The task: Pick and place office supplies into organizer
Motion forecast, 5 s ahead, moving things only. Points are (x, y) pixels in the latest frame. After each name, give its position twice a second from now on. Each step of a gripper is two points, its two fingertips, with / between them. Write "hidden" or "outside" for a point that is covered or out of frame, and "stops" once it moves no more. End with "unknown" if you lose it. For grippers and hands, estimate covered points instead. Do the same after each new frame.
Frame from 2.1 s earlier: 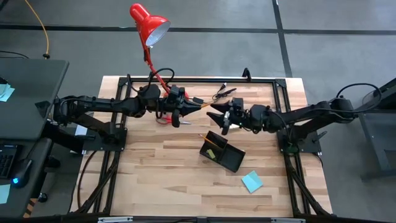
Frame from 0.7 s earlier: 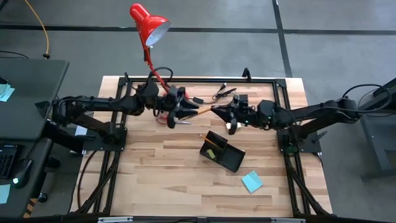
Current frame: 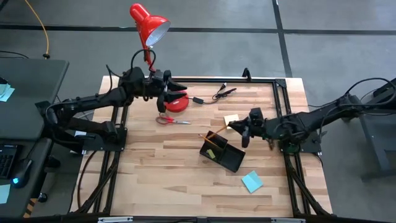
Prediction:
yellow pencil: (218, 131) (222, 134) (219, 141) (213, 142) stops
robot's left gripper: (187, 89)/(187, 94) (187, 95)/(187, 100) (187, 95)/(187, 100) (185, 102)/(184, 107) (176, 106)/(176, 112) (163, 106)/(163, 112) (164, 116)/(162, 121) (163, 116)/(161, 120) (164, 117)/(161, 121) (163, 121)/(163, 121) (166, 117)/(166, 117)
robot's right gripper: (229, 123)/(229, 123) (226, 128)/(226, 128) (219, 136)/(219, 135) (215, 134)/(217, 130) (220, 127)/(222, 124) stops

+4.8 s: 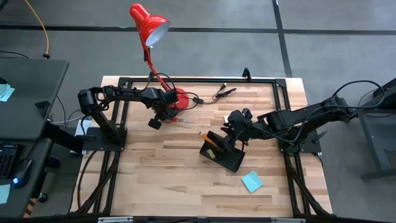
red-handled scissors: (174, 120) (175, 118) (177, 120) (179, 121) (176, 121) (177, 130) (182, 134) (189, 134) (194, 138) (199, 136) (205, 133)
robot's left gripper: (166, 118)/(165, 118) (167, 116)/(166, 116) (166, 118)/(166, 118) (173, 120)/(172, 120) (165, 116)/(164, 117) (168, 127)/(168, 127) (174, 133)/(173, 134) (182, 129)/(182, 130) (187, 132)/(187, 133) (193, 132)/(193, 132) (196, 131)/(193, 135)
robot's right gripper: (221, 128)/(224, 125) (221, 132)/(223, 128) (220, 128)/(222, 125) (218, 128)/(221, 124) (215, 128)/(216, 125) (208, 120)/(210, 117) (194, 122)/(196, 121) (192, 131)/(194, 130) (192, 134)/(194, 133) (194, 137)/(195, 136) (197, 135)/(197, 135)

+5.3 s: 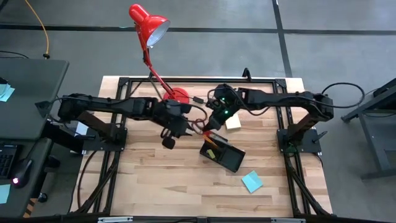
red-handled scissors: (208, 132) (210, 122) (212, 120) (213, 123) (206, 129) (204, 133) (203, 138) (203, 142) (203, 142) (203, 142) (209, 144)
robot's left gripper: (194, 131)/(192, 135) (187, 128)/(186, 131) (183, 124)/(182, 127) (183, 124)/(182, 127) (182, 125)/(182, 127) (182, 125)/(182, 127) (182, 125)/(182, 127) (182, 126)/(182, 128) (183, 140)/(182, 142) (194, 140)/(193, 142) (200, 137)/(200, 137)
robot's right gripper: (203, 131)/(203, 131) (206, 115)/(206, 115) (212, 118)/(212, 117) (212, 120)/(212, 120) (204, 130)/(204, 130) (203, 135)/(205, 131) (204, 136)/(207, 132) (208, 139)/(210, 137) (208, 139)/(210, 137) (208, 139)/(210, 137) (207, 135)/(209, 131)

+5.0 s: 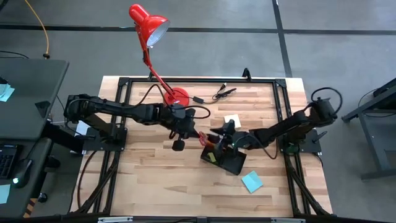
yellow pencil: (213, 147) (214, 147) (214, 147) (214, 147) (214, 147) (211, 146) (209, 144) (202, 142) (196, 141) stops
red-handled scissors: (209, 144) (210, 145) (210, 145) (210, 145) (209, 145) (207, 144) (204, 143) (197, 140) (191, 140) stops
black desk organizer: (223, 155) (223, 155) (223, 155) (223, 155) (222, 155) (220, 154) (218, 153) (212, 149) (207, 146) stops
robot's left gripper: (200, 137)/(200, 137) (202, 136)/(202, 137) (210, 126)/(210, 127) (197, 117)/(197, 118) (197, 117)/(197, 117) (194, 118)/(194, 118) (194, 118)/(194, 118) (194, 118)/(194, 118) (194, 118)/(194, 118) (196, 111)/(196, 111) (197, 107)/(197, 107)
robot's right gripper: (207, 135)/(209, 131) (216, 126)/(218, 122) (239, 135)/(242, 133) (250, 147)/(255, 146) (249, 161)/(249, 161) (245, 172)/(245, 172) (242, 162)/(242, 162) (234, 148)/(234, 148) (228, 140)/(228, 140) (236, 125)/(240, 124) (231, 117)/(237, 117)

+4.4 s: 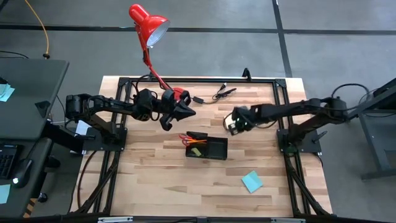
pale yellow sticky note pad: (232, 122) (232, 122) (232, 122) (232, 122) (231, 122) (229, 123) (226, 121) (220, 120) stops
robot's left gripper: (195, 114)/(195, 114) (197, 105)/(197, 105) (199, 109)/(199, 110) (196, 92)/(196, 92) (194, 90)/(194, 91) (194, 93)/(194, 93) (194, 93)/(194, 93) (194, 95)/(194, 95) (194, 96)/(194, 96) stops
robot's right gripper: (237, 129)/(240, 128) (233, 118)/(240, 116) (239, 121)/(244, 124) (241, 121)/(246, 124) (235, 118)/(241, 120) (229, 120)/(236, 122) (233, 122)/(234, 122) (225, 114)/(225, 114) (220, 114)/(220, 114) (218, 120)/(218, 120) (214, 128)/(214, 128)

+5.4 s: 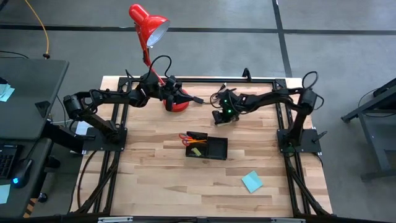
pale yellow sticky note pad: (223, 118) (226, 119) (226, 119) (226, 118) (225, 118) (220, 117) (214, 116) stops
robot's left gripper: (193, 99)/(193, 99) (193, 99)/(193, 99) (193, 99)/(193, 99) (193, 100)/(193, 100) (193, 100)/(193, 100) (193, 101)/(193, 101) (193, 102)/(193, 102) (190, 110)/(190, 110) (187, 106)/(187, 106) (187, 113)/(187, 113) (191, 124)/(191, 124)
robot's right gripper: (216, 124)/(216, 124) (220, 116)/(220, 116) (228, 116)/(234, 116) (229, 115)/(236, 115) (226, 118)/(232, 118) (226, 121)/(226, 121) (218, 114)/(218, 114) (214, 112)/(214, 112) (213, 109)/(213, 109) stops

